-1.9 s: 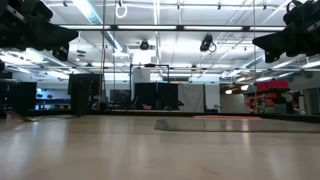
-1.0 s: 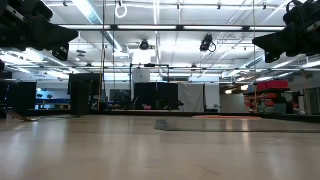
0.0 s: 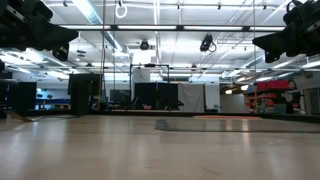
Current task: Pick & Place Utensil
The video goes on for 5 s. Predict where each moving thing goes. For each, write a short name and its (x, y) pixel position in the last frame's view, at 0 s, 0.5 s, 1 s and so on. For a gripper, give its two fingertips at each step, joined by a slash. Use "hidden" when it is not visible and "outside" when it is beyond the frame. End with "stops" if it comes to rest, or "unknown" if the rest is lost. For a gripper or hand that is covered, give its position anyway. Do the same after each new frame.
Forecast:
robot's right gripper: (254, 41)/(253, 42) (257, 12)/(257, 13) outside outside (242, 13)/(241, 14) (305, 21)/(305, 21) outside outside outside outside outside

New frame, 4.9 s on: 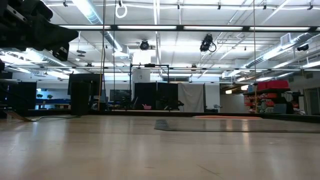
dark bowl: hidden hidden hidden (245, 69) (244, 85) (242, 98) (241, 102) (242, 105) stops
robot's right gripper: outside outside (312, 49)/(312, 49) (245, 71)/(245, 71) (247, 90)/(247, 90) (244, 97)/(244, 97) (244, 100)/(244, 101) (248, 100)/(250, 100) (231, 72)/(233, 75) (219, 81)/(226, 81) (220, 95)/(227, 96)

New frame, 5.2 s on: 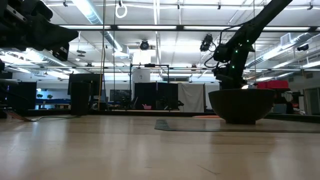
orange wrapped straw: (227, 117) (227, 117) (227, 117) (227, 117) (227, 117) (231, 117) (232, 114) (226, 87) (208, 50) (185, 27) (154, 31)
robot's right gripper: (224, 101)/(229, 101) (225, 115)/(230, 114) (230, 118)/(233, 117) (231, 118)/(233, 117) (232, 118)/(234, 117) (234, 118)/(235, 118) (234, 116)/(234, 116) (223, 88)/(223, 88) (210, 50)/(210, 51) (184, 19)/(184, 20) (147, 35)/(147, 36)

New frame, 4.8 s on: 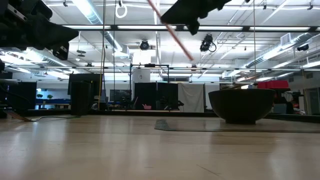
orange wrapped straw: (167, 25) (134, 40) (127, 43) (126, 66) (145, 93) (169, 119) (169, 123) stops
robot's left gripper: (78, 34)/(78, 33) (78, 30)/(78, 30) (72, 22)/(72, 22) (86, 41)/(86, 41) (87, 45)/(87, 45) (87, 45)/(87, 44) (92, 46)/(92, 42) (85, 61)/(96, 55) (73, 79)/(88, 76) (71, 91)/(87, 92) (66, 94)/(84, 95)
robot's right gripper: (161, 21)/(161, 23) (129, 44)/(130, 45) (127, 42)/(128, 43) (124, 64)/(124, 64) (163, 98)/(163, 98) (170, 115)/(172, 115) (163, 62)/(167, 64) (165, 40)/(170, 42) (167, 57)/(171, 60) (163, 57)/(167, 59) (160, 54)/(164, 57)

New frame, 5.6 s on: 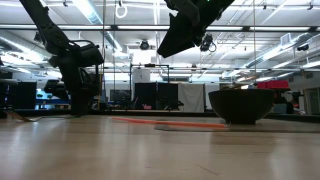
tall dark cup: (81, 98) (83, 98) (95, 90) (124, 68) (164, 53) (182, 63) (178, 81) (178, 94) (176, 97) (178, 96) (179, 94)
robot's left gripper: (69, 99)/(89, 100) (72, 93)/(91, 93) (85, 92)/(100, 93) (120, 68)/(130, 62) (159, 52)/(168, 45) (181, 58)/(191, 54) (172, 75)/(181, 71) (173, 92)/(183, 90) (171, 89)/(183, 86) (172, 80)/(184, 75) (174, 85)/(186, 81)
robot's right gripper: (159, 53)/(163, 56) (158, 52)/(162, 55) (160, 47)/(163, 50) (187, 28)/(187, 31) (224, 26)/(225, 27) (254, 47)/(254, 47) (256, 58)/(256, 59) (243, 40)/(242, 44) (241, 37)/(240, 42) (240, 35)/(239, 40) (238, 32)/(238, 37)

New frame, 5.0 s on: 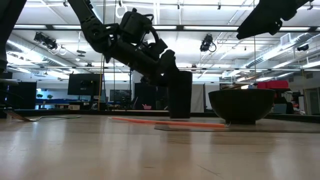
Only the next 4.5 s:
orange wrapped straw: (169, 123) (169, 123) (169, 123) (169, 123) (169, 123) (169, 123) (165, 122) (156, 117) (145, 90) (160, 41)
robot's left gripper: (174, 85)/(186, 81) (174, 90)/(186, 86) (170, 98)/(182, 98) (162, 100)/(173, 102) (147, 111)/(145, 115) (152, 123)/(149, 125) (145, 126)/(143, 127) (138, 121)/(138, 121) (129, 86)/(129, 86) (141, 33)/(141, 33)
robot's right gripper: (238, 32)/(238, 37) (238, 31)/(237, 37) (237, 31)/(237, 36) (238, 30)/(238, 36) (237, 29)/(236, 35) (232, 26)/(232, 32) (232, 26)/(232, 32) (232, 26)/(231, 32) (246, 25)/(243, 32) (245, 27)/(243, 34)

